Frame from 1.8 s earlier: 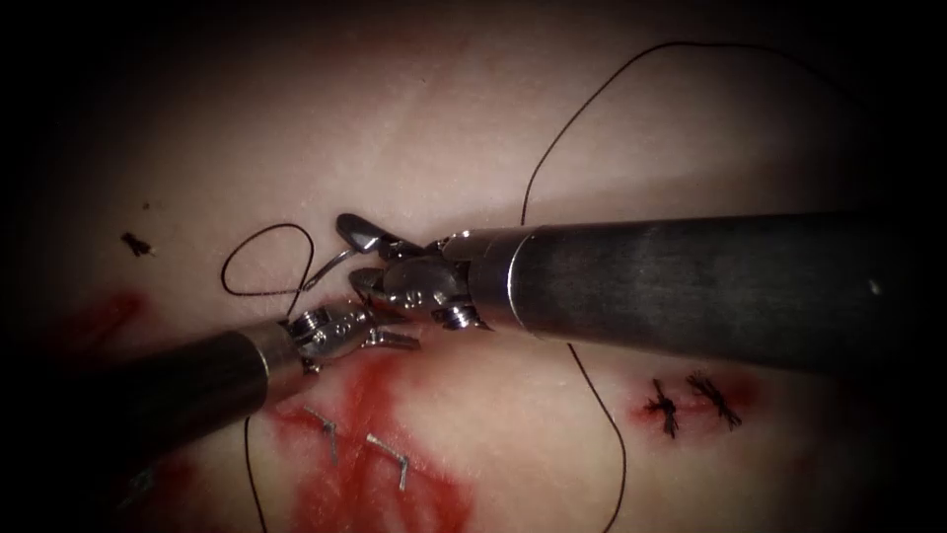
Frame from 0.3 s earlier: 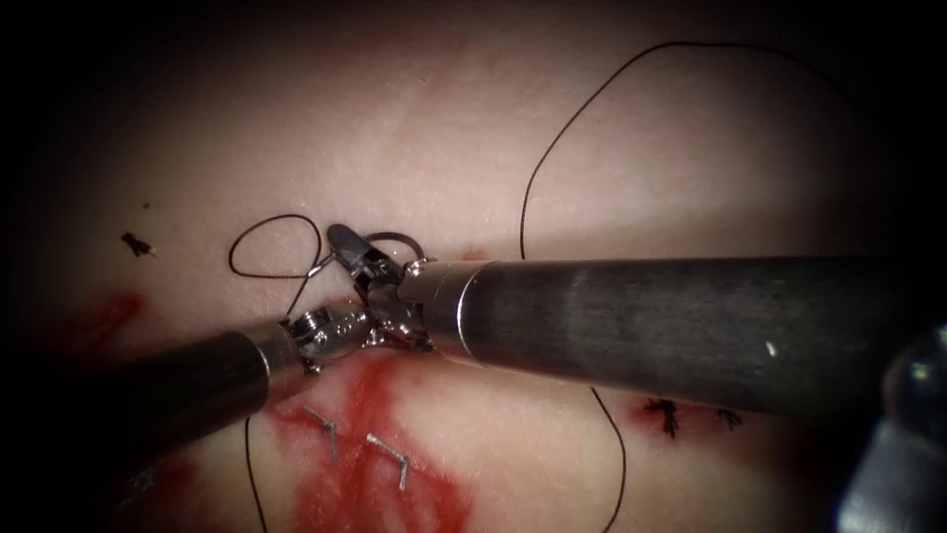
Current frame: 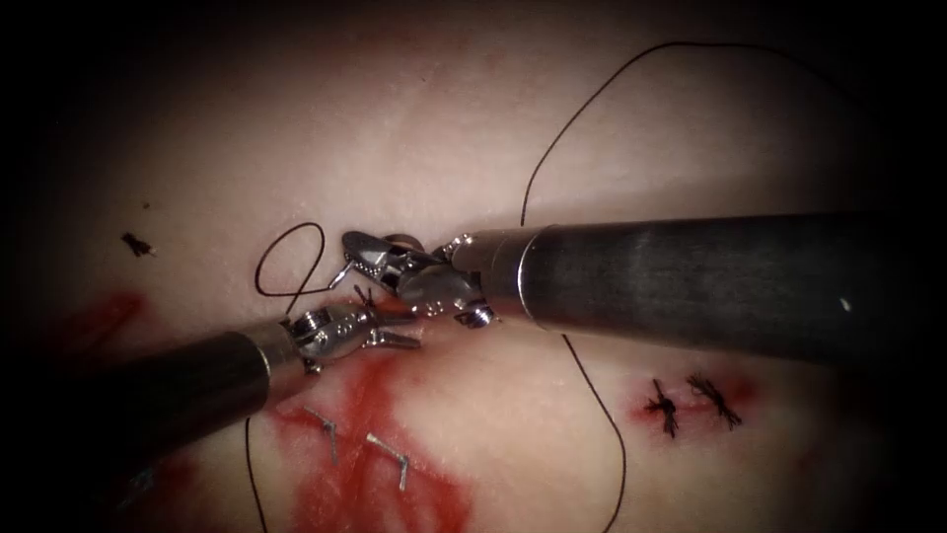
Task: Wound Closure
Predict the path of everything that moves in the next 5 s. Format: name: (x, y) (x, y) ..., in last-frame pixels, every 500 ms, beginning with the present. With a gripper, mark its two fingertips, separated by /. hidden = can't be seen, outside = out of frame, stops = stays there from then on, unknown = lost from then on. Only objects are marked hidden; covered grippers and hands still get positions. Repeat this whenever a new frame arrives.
curved metal suture needle: (385, 249) (419, 232) (429, 228) (427, 227) (424, 226) (422, 225) (419, 225) (407, 232) (367, 277) (363, 301) (363, 282)
black suture thread: (499, 287) (505, 280) (506, 271) (506, 270) (506, 269) (506, 268) (506, 268) (502, 272) (497, 293) stops
left gripper: (417, 318)/(422, 345) (416, 320)/(420, 345) (416, 321)/(420, 346) (417, 324)/(421, 348) (418, 327)/(422, 349) (419, 330)/(423, 351) (419, 333)/(424, 353) (420, 338)/(425, 357) (420, 340)/(425, 357) (417, 332)/(422, 353) (416, 327)/(419, 351)
right gripper: (345, 237)/(348, 259) (395, 197)/(394, 219) (407, 178)/(401, 198) (402, 182)/(397, 199) (398, 187)/(393, 199) (394, 191)/(389, 200) (391, 196)/(388, 204) (377, 212)/(374, 219) (388, 277)/(387, 286) (392, 282)/(390, 302) (424, 227)/(411, 274)

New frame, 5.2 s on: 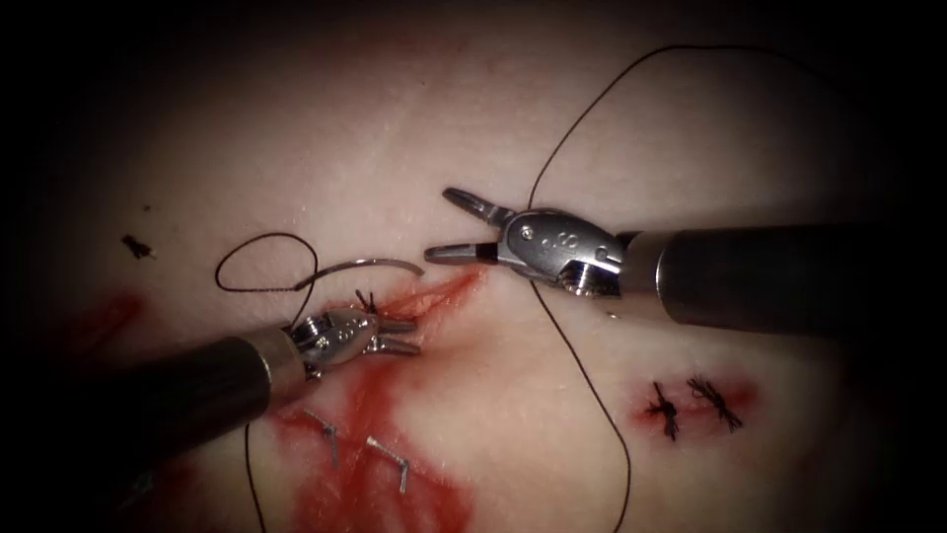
curved metal suture needle: (361, 265) (359, 262) (358, 260) (358, 258) (361, 257) (377, 251) (411, 236) (425, 227) (419, 224) (422, 215) (424, 212)
black suture thread: (493, 292) (493, 290) (493, 290) (493, 289) (494, 289) (499, 291) (506, 280) (507, 273) (505, 271) (508, 266) (510, 264)
left gripper: (416, 327)/(419, 351) (416, 327)/(419, 351) (416, 327)/(419, 351) (416, 327)/(419, 351) (416, 327)/(419, 351) (416, 327)/(419, 351) (415, 328)/(419, 352) (406, 325)/(410, 346) (397, 317)/(401, 335) (412, 310)/(415, 327) (417, 289)/(422, 302)
right gripper: (445, 192)/(425, 255) (421, 221)/(409, 283) (366, 221)/(362, 279) (318, 219)/(327, 272) (328, 227)/(334, 271) (341, 238)/(344, 265) (385, 204)/(384, 226) (403, 183)/(398, 205) (395, 180)/(389, 203) (401, 171)/(395, 193) (402, 168)/(395, 190)

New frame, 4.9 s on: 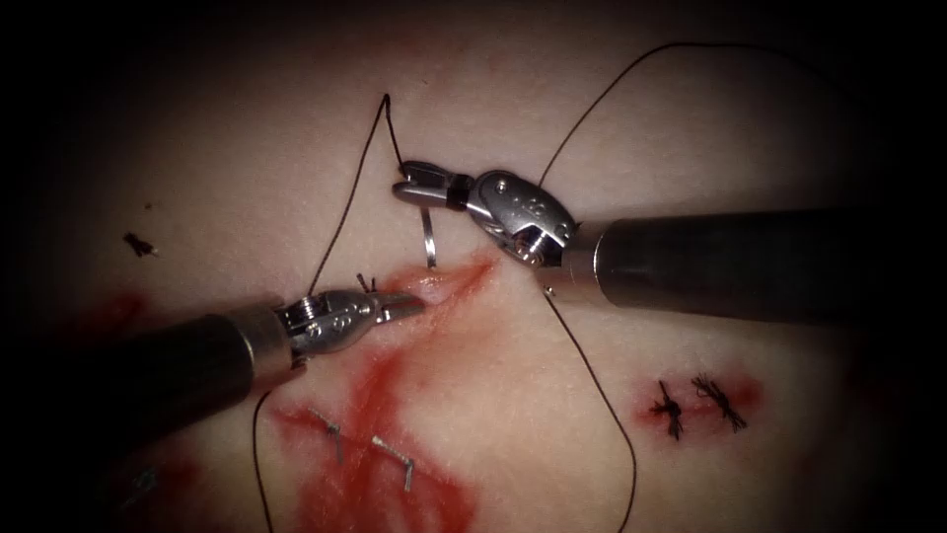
curved metal suture needle: (423, 212) (426, 212) (427, 212) (427, 211) (424, 209) (426, 205) (423, 210) (408, 208) (392, 207) stops
black suture thread: (509, 264) (512, 264) (513, 264) (513, 264) (512, 263) (513, 261) (510, 263) (499, 269) (488, 275) stops
left gripper: (419, 299)/(425, 308) (411, 271)/(415, 289) (415, 286)/(419, 301) (425, 311)/(426, 321) (423, 301)/(427, 316) (418, 292)/(428, 329) (417, 292)/(426, 327) (417, 284)/(427, 319) stops
right gripper: (401, 167)/(394, 190) (405, 169)/(398, 190) (408, 168)/(400, 190) (407, 167)/(400, 189) (402, 166)/(395, 186) (404, 162)/(396, 181) (403, 173)/(394, 191) (404, 191)/(398, 212) (406, 210)/(402, 233) (406, 212)/(404, 244) (402, 191)/(403, 239)

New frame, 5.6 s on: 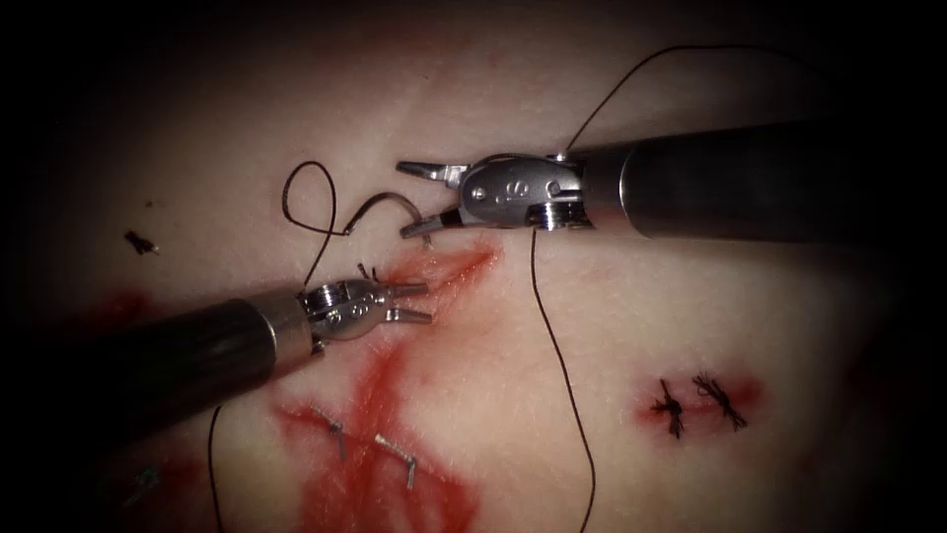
curved metal suture needle: (389, 204) (385, 209) (385, 209) (385, 209) (385, 206) (413, 214) (417, 212) (421, 208) (440, 211) (434, 219) (421, 233)
black suture thread: (484, 275) (484, 278) (484, 278) (484, 278) (484, 278) (490, 271) (493, 265) (497, 260) (504, 260) (499, 263) (482, 268)
left gripper: (428, 287)/(432, 318) (426, 290)/(431, 323) (426, 292)/(429, 323) (426, 293)/(429, 323) (425, 295)/(428, 324) (425, 297)/(428, 325) (424, 301)/(427, 327) (423, 305)/(426, 330) (425, 311)/(428, 334) (427, 319)/(429, 339) (430, 320)/(429, 339)
right gripper: (398, 166)/(402, 232) (355, 175)/(365, 241) (357, 169)/(363, 222) (348, 161)/(358, 228) (342, 161)/(354, 227) (376, 183)/(378, 209) (386, 175)/(384, 199) (395, 166)/(389, 189) (417, 172)/(411, 189) (409, 192)/(404, 205) (402, 237)/(399, 248)

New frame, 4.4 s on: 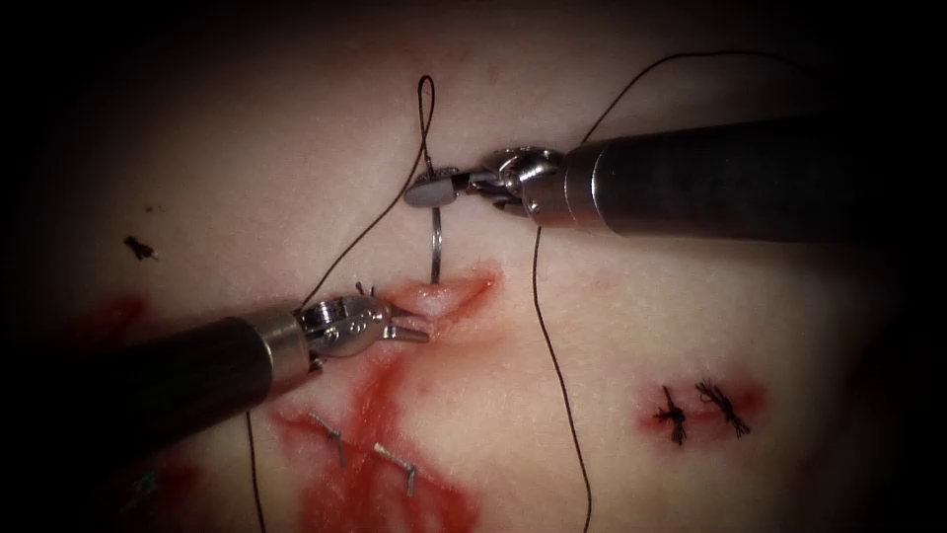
curved metal suture needle: (436, 216) (423, 230) (413, 246) (410, 263) (409, 253) (411, 225) (411, 219) (411, 219) (411, 219) (410, 215) (413, 211)
black suture thread: (503, 262) (485, 267) (474, 275) (476, 288) (476, 289) (476, 281) (476, 280) (476, 280) (476, 280) (476, 278) (476, 267)
right gripper: (410, 184)/(405, 197) (404, 228)/(400, 240) (401, 254)/(398, 266) (404, 243)/(401, 260) (409, 217)/(407, 249) (416, 180)/(416, 234) (414, 174)/(421, 239) (397, 171)/(405, 241) (385, 173)/(395, 243) (380, 163)/(389, 234) (382, 177)/(382, 200)

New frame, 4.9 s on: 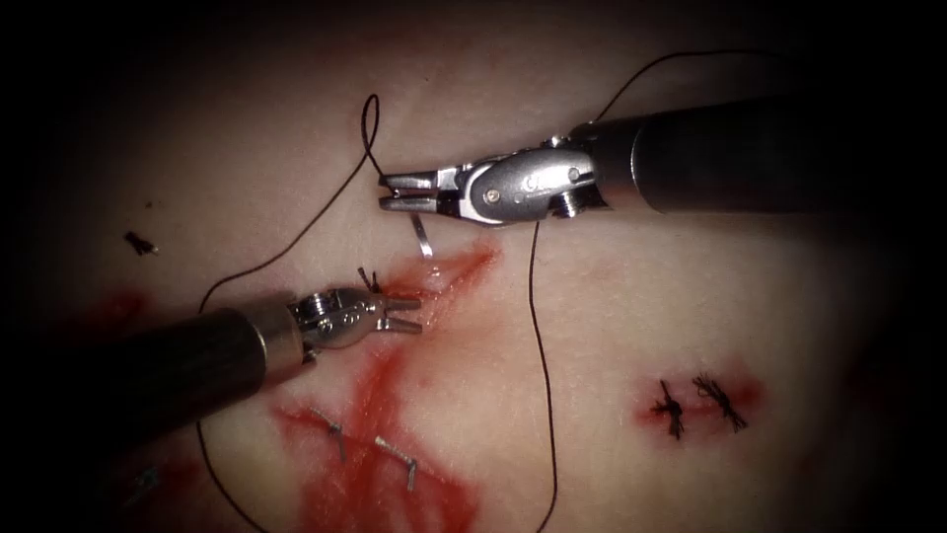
curved metal suture needle: (413, 212) (416, 207) (401, 213) (417, 222) (417, 220) (418, 218) (420, 212) (426, 214) (431, 217) stops
right gripper: (380, 181)/(380, 203) (391, 164)/(388, 188) (413, 181)/(407, 198) (421, 225)/(421, 246) (417, 179)/(422, 241) (387, 169)/(400, 227) (385, 178)/(386, 201) (394, 178)/(391, 200) (402, 179)/(396, 199) (403, 184)/(397, 203) (397, 187)/(391, 206)

